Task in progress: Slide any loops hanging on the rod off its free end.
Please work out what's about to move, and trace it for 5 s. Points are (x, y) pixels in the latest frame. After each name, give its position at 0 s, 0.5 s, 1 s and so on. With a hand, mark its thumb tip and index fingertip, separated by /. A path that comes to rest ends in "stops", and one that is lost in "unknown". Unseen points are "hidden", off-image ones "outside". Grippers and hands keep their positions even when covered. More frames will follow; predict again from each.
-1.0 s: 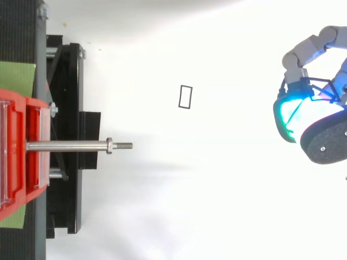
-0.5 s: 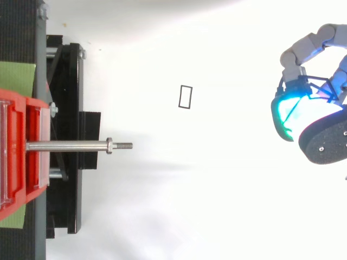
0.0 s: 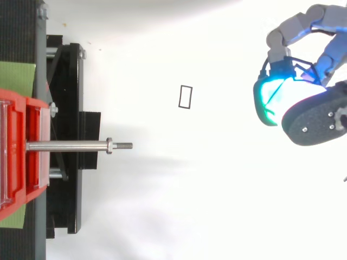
small black rectangular loop: (303, 70) (296, 63) (289, 55) (288, 51) (288, 47) (287, 43) (281, 53) (274, 66) (261, 91) (246, 122) (235, 130)
long black rectangular loop: (287, 92) (280, 84) (272, 77) (270, 71) (269, 66) (268, 61) (263, 72) (257, 88) (253, 117) (249, 155) (251, 144)
robot hand with glowing fingertips: (284, 120)/(273, 120) (279, 115)/(267, 113) (274, 109)/(260, 106) (271, 105)/(259, 101) (269, 100)/(259, 97) (266, 95)/(258, 92) (260, 105)/(252, 99) (254, 119)/(244, 109) (247, 145)/(235, 132) (240, 181)/(223, 164) (242, 168)/(227, 153)

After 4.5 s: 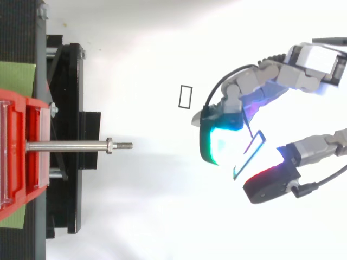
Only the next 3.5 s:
small black rectangular loop: (246, 122) (235, 130) (225, 137) (221, 140) stops
long black rectangular loop: (249, 155) (251, 144) (252, 133) (252, 132) (254, 138) (253, 141) stops
robot hand with glowing fingertips: (240, 181)/(223, 164) (242, 168)/(227, 153) (243, 156)/(231, 142) (244, 153)/(234, 141) (246, 158)/(238, 146) (246, 160)/(237, 149) stops

